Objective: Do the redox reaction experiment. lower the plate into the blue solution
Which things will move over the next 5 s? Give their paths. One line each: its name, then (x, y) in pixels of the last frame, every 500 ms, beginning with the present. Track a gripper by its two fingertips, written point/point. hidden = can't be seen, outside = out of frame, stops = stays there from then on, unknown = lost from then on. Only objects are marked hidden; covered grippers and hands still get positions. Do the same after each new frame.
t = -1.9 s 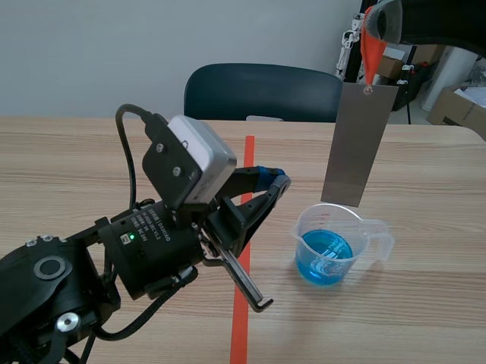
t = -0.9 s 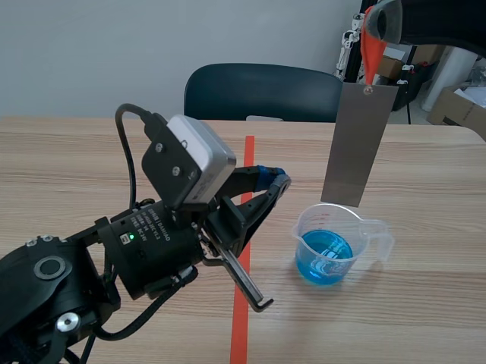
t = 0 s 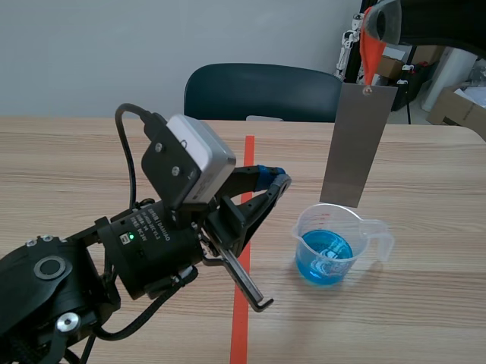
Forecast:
grey metal plate with orange tab: (355, 137) (355, 137) (355, 137) (357, 140) (350, 152) (348, 165) (345, 168) (342, 180) (335, 199) (331, 218) (328, 217)
robot's left gripper: (279, 175)/(279, 175) (253, 193)/(253, 193) (159, 236)/(170, 255) (43, 243)/(73, 310) outside outside outside outside stops
robot's right gripper: (381, 14)/(382, 13) (381, 15)/(382, 14) (381, 15)/(382, 14) (381, 19)/(382, 18) (364, 47)/(364, 46) (363, 62)/(363, 61) (360, 64)/(360, 62) (352, 86)/(352, 84) (341, 116)/(341, 115) (335, 146)/(336, 145) (334, 158)/(334, 156)

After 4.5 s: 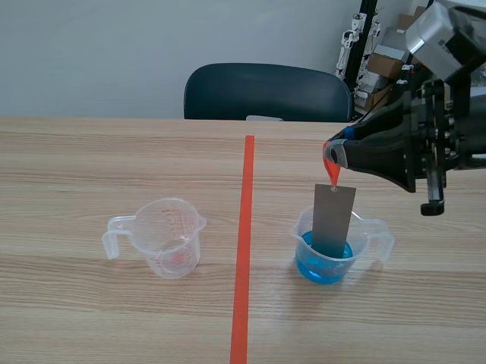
grey metal plate with orange tab: (331, 218) (328, 217) (324, 215) (325, 219) (330, 227) stops
robot's right gripper: (335, 146)/(336, 145) (334, 158)/(334, 156) (331, 157)/(332, 156) (336, 149)/(336, 148) (336, 163)/(337, 161) stops

